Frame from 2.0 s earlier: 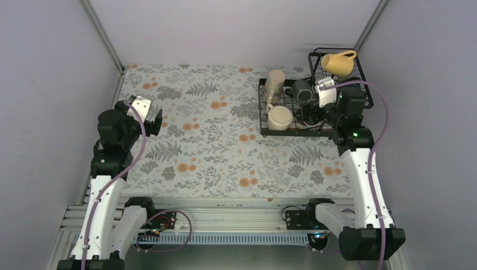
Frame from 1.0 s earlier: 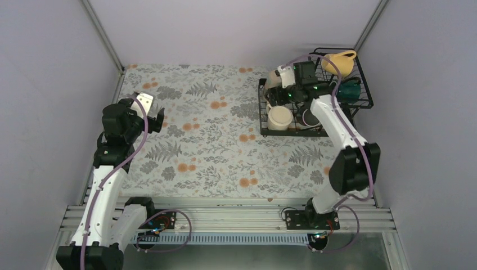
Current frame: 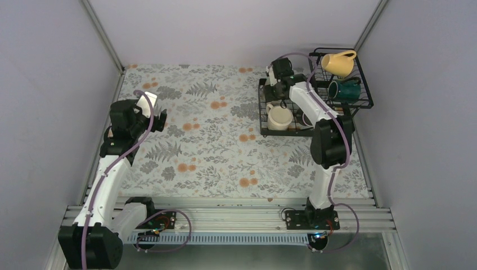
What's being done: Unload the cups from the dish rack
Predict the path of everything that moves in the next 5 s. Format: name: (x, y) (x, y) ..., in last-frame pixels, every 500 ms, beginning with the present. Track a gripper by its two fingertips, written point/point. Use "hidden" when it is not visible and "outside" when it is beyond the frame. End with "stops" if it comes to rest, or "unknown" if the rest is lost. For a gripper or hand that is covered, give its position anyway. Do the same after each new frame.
tall patterned beige mug: (274, 86) (273, 85) (271, 84) (273, 79) (278, 60) (263, 64) (251, 71) (248, 83) (247, 82) (238, 77) (195, 65)
robot's left gripper: (140, 101)/(165, 110) (139, 102)/(164, 111) (141, 102)/(166, 112) (149, 101)/(172, 113) (168, 90)/(189, 106) (186, 77)/(207, 94) (214, 90)/(227, 102) (224, 81)/(235, 89) (236, 82)/(237, 83) (227, 77)/(228, 78) (172, 26)/(174, 28)
robot's right gripper: (267, 96)/(278, 94) (266, 97)/(275, 95) (271, 94)/(274, 94) (273, 93)/(276, 92) (285, 68)/(289, 67) (269, 72)/(271, 72) (261, 80)/(262, 80) (258, 91)/(259, 91) (259, 93)/(260, 93) (256, 93)/(266, 87) (276, 98)/(295, 82)

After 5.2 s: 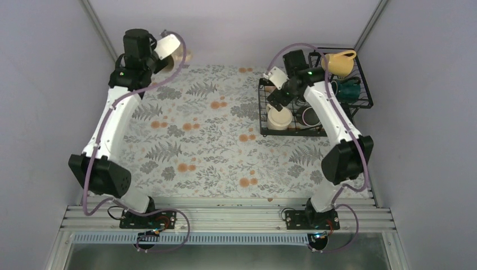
tall patterned beige mug: (174, 59) (158, 94) (148, 90) stops
cream ribbed mug: (279, 117) (279, 117) (280, 117) (282, 117) (282, 117) (282, 114) (281, 98) (266, 92) (250, 98) (245, 104) (242, 108)
robot's left gripper: (157, 45)/(159, 47) (145, 93)/(146, 95) (142, 82)/(143, 84) (141, 88)/(142, 90) (140, 88)/(142, 91) (137, 79)/(144, 89) (133, 52)/(148, 71) (165, 49)/(187, 71) (191, 64)/(210, 84) (213, 78)/(225, 98) (229, 91)/(233, 111)
robot's right gripper: (272, 103)/(287, 87) (265, 104)/(276, 92) (267, 111)/(275, 101) (267, 113)/(274, 105) (270, 110)/(271, 109) (269, 105)/(271, 103) (272, 89)/(274, 87) (260, 70)/(262, 68) (244, 80)/(245, 78) (241, 83)/(241, 81) (237, 89)/(237, 87)

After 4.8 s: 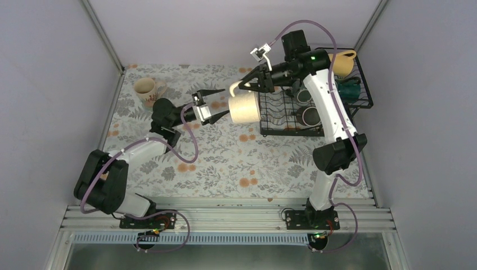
cream ribbed mug: (244, 107) (240, 111) (238, 112) (234, 116) (220, 111) (204, 102) (193, 96) (188, 95) (187, 96) stops
robot's left gripper: (225, 90)/(231, 110) (236, 99)/(236, 105) (236, 101)/(236, 104) (233, 101)/(233, 103) (225, 97)/(225, 99) (200, 92)/(200, 94) (191, 83)/(191, 85) (187, 80)/(187, 82) (187, 85)/(186, 87) stops
robot's right gripper: (239, 86)/(239, 85) (235, 92)/(235, 90) (235, 96)/(235, 91) (241, 93)/(248, 81) (261, 80)/(276, 67) (282, 109)/(292, 95) (292, 119)/(299, 104) (296, 119)/(300, 107) (294, 122)/(296, 112) (295, 120)/(297, 112) (297, 114)/(297, 112)

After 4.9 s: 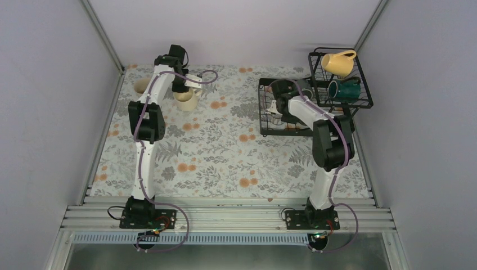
tall black mug: (306, 116) (305, 113) (295, 104) (277, 96) (262, 98) (248, 106) (240, 113) (231, 117) (208, 112) (179, 105) (150, 112)
robot's left gripper: (187, 87)/(186, 89) (187, 78)/(187, 86) (190, 51)/(192, 67) (211, 64)/(216, 85) (227, 71)/(230, 96) (237, 81)/(235, 104) (241, 93)/(240, 96) (240, 100)/(239, 103) (212, 99)/(212, 102) (176, 86)/(177, 88) (142, 101)/(143, 102)
robot's right gripper: (297, 115)/(297, 112) (296, 110)/(296, 108) (289, 89)/(290, 87) (276, 86)/(278, 83) (261, 87)/(262, 84) (248, 96)/(248, 94) (241, 100)/(241, 97) (240, 102)/(246, 77) (256, 94)/(270, 69) (263, 103)/(272, 80) (273, 97)/(280, 75)

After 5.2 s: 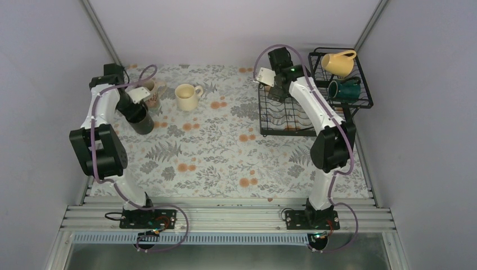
tall black mug: (139, 119) (139, 128) stops
dark grey-green mug: hidden hidden (301, 91) (301, 90) (301, 89) (300, 87) (297, 83) (295, 81) (293, 78) (280, 75) (267, 77)
robot's left gripper: (134, 112)/(135, 114) (133, 123)/(135, 124) (133, 126)/(134, 128) (133, 126)/(134, 127) (131, 126)/(135, 129) (130, 123)/(135, 127) (129, 118)/(136, 124) (130, 113)/(138, 120) (129, 102)/(140, 112) (157, 66)/(171, 88) (186, 38)/(202, 64)
robot's right gripper: (277, 95)/(285, 73) (291, 98)/(295, 78) (292, 105)/(293, 91) (289, 104)/(289, 92) (290, 102)/(290, 92) (290, 99)/(289, 95) (289, 99)/(289, 97) (286, 92)/(286, 91) (283, 96)/(283, 95) (274, 73)/(275, 72) (265, 90)/(265, 89)

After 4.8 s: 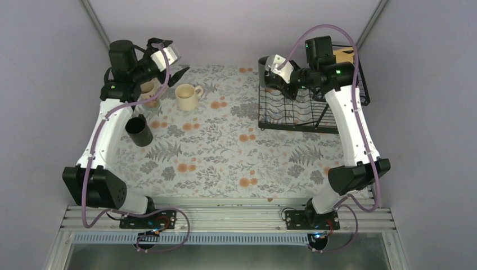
dark grey-green mug: (270, 72) (261, 85) (251, 96) (233, 102) (201, 109) (192, 120) (179, 122) (178, 125) stops
robot's left gripper: (172, 42)/(189, 68) (215, 43)/(225, 71) (218, 43)/(227, 72) (174, 24)/(193, 52) (130, 24)/(157, 47) (104, 33)/(134, 52) (97, 41)/(127, 59) (96, 46)/(127, 63) (96, 47)/(127, 65) (96, 48)/(127, 66) (95, 36)/(127, 55)
robot's right gripper: (267, 84)/(268, 83) (261, 96)/(262, 95) (252, 110)/(253, 109) (231, 123)/(231, 122) (198, 127)/(199, 126) (187, 137)/(187, 136) (175, 138)/(176, 138) (174, 142)/(174, 141) (172, 144)/(173, 138) (176, 147)/(179, 136) (192, 125)/(200, 102)

